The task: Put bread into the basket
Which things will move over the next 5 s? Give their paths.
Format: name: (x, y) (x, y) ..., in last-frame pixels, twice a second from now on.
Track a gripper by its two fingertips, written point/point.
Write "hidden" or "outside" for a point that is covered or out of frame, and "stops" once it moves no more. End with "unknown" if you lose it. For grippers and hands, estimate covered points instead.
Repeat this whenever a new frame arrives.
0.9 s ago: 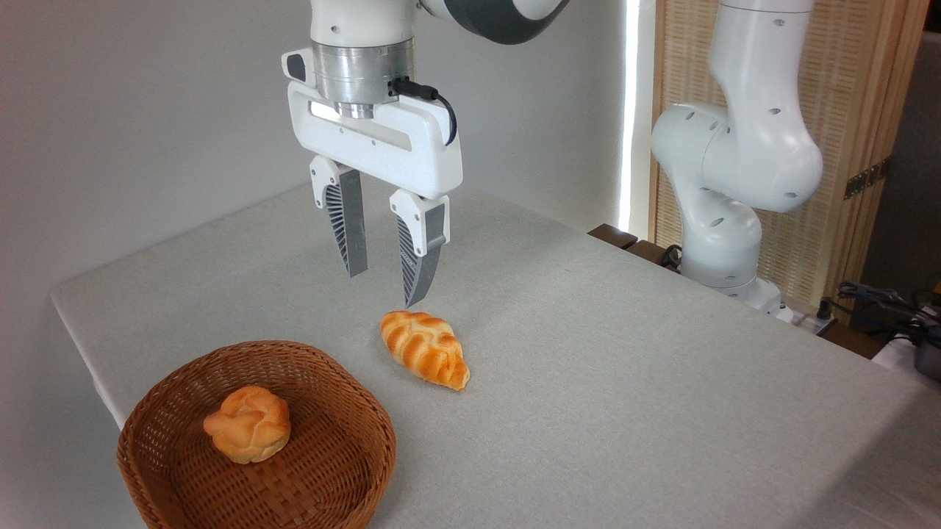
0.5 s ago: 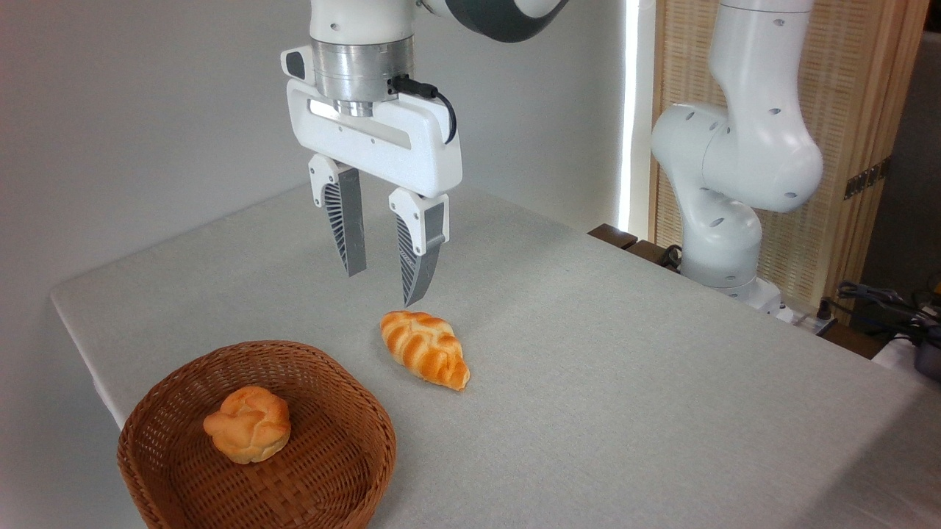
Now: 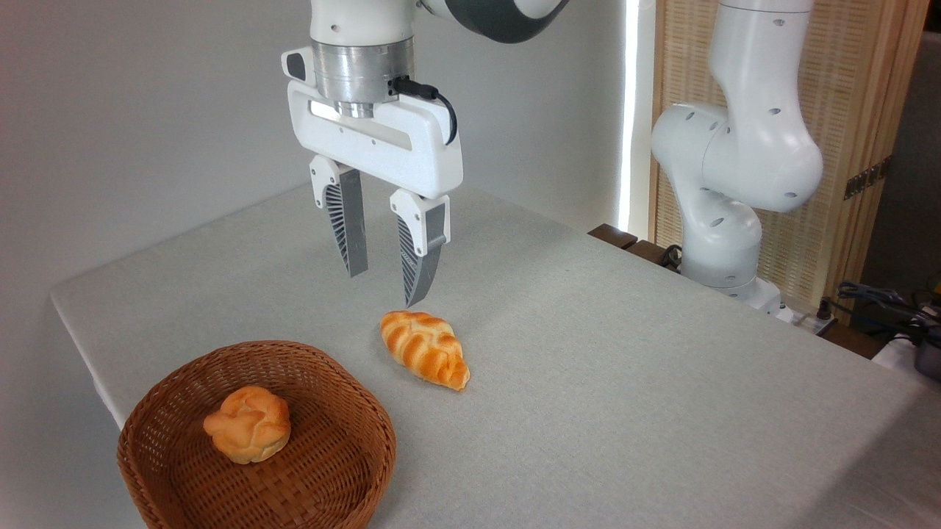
long striped croissant bread: (425, 350) (425, 350) (425, 350) (425, 350) (425, 350) (426, 345) (428, 336) (402, 332) (334, 334) (265, 336) (259, 351)
robot gripper: (359, 273)/(415, 306) (409, 297)/(443, 336) (433, 291)/(416, 336) (436, 309)/(400, 349) (439, 318)/(401, 359) (438, 319)/(405, 354) (436, 315)/(412, 339) (409, 314)/(390, 331) (343, 317)/(325, 333) (278, 320)/(260, 335) (271, 336)/(252, 350)

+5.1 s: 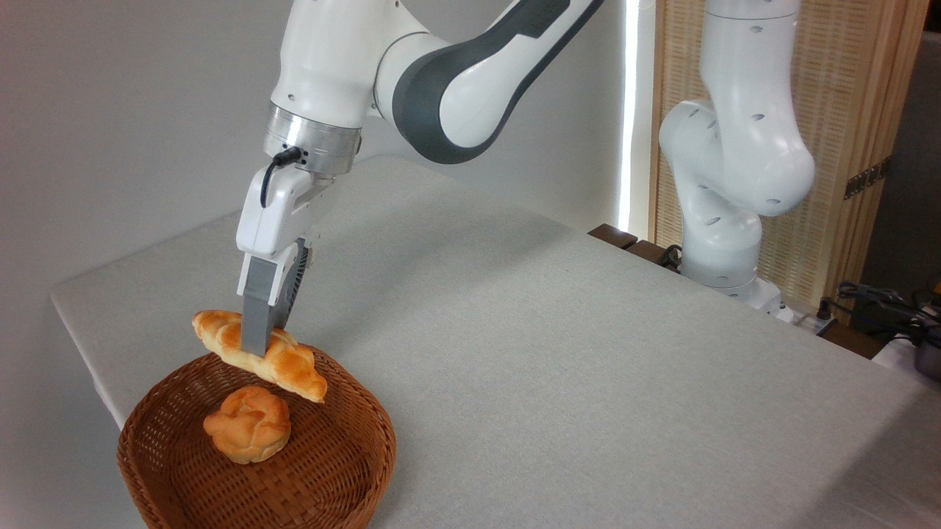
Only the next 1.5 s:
long striped croissant bread: (260, 354) (284, 388) stops
robot gripper: (272, 339)/(253, 354) (281, 328)/(249, 363) (300, 309)/(301, 343) (319, 290)/(354, 324)

